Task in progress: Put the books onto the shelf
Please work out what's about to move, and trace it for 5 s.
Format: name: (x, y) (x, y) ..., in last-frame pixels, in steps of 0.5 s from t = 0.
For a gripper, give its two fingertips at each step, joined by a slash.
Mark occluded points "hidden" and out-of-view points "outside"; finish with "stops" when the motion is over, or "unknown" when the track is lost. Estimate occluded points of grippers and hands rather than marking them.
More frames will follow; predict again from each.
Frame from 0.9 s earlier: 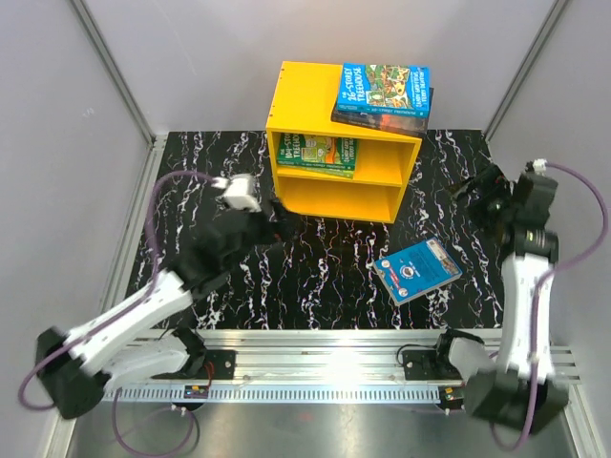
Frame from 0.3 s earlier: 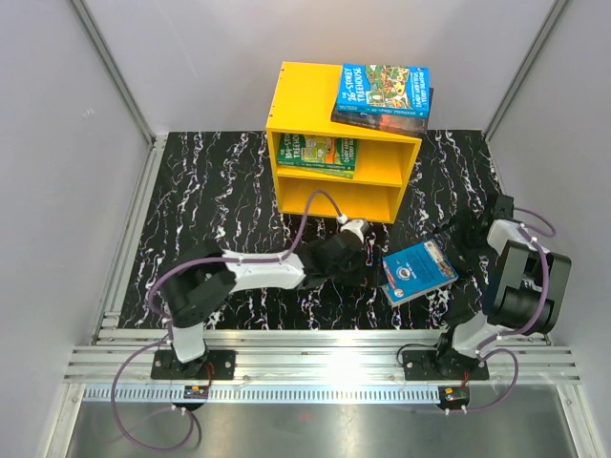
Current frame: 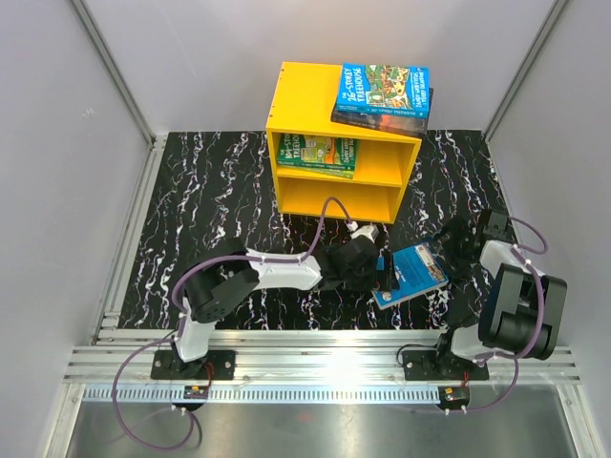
blue paperback book: (408, 275) (389, 276) (376, 278) (373, 270) (361, 279) (362, 286) (360, 288) (382, 216) (408, 111) (413, 51) (396, 52)
robot's left gripper: (370, 287)/(398, 288) (353, 284)/(372, 283) (347, 268)/(355, 268) (361, 253)/(361, 253) (353, 260)/(353, 261) (360, 258)/(360, 258) (363, 257)/(363, 258) (302, 189)/(333, 217) (241, 213)/(272, 226) (245, 222)/(274, 235) (248, 224)/(276, 238)
robot's right gripper: (423, 241)/(438, 266) (401, 246)/(419, 265) (393, 271)/(408, 289) (391, 273)/(411, 293) (380, 256)/(394, 267) (375, 278)/(380, 273) (376, 278)/(377, 278) (403, 217)/(405, 216) (451, 98)/(451, 103) (436, 58)/(435, 64) (419, 52)/(419, 58)

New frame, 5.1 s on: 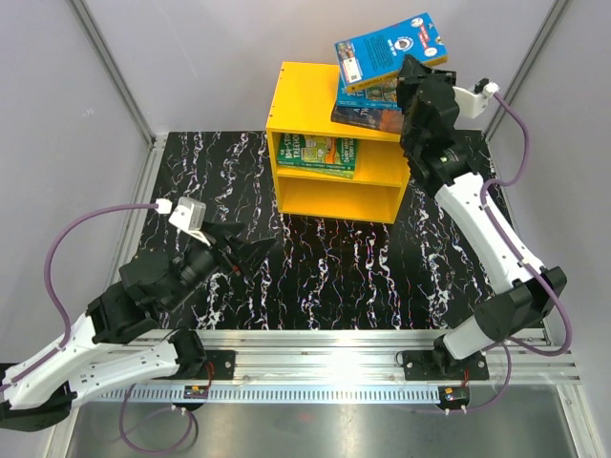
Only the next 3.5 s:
blue paperback book: (390, 52) (390, 71) (386, 88) (380, 87) (375, 84) (369, 82) stops
robot's left gripper: (247, 225)/(276, 238) (244, 233)/(271, 246) (241, 237)/(266, 249) (245, 238)/(271, 250) (250, 239)/(277, 251) (251, 239)/(279, 250) (251, 235)/(280, 247) (235, 218)/(272, 229)
robot's right gripper: (410, 59)/(410, 65) (406, 74)/(408, 83) (397, 76)/(403, 107) (383, 80)/(392, 114) (372, 67)/(381, 101) (370, 80)/(378, 113) (379, 119)/(385, 151) (398, 208)/(411, 219)

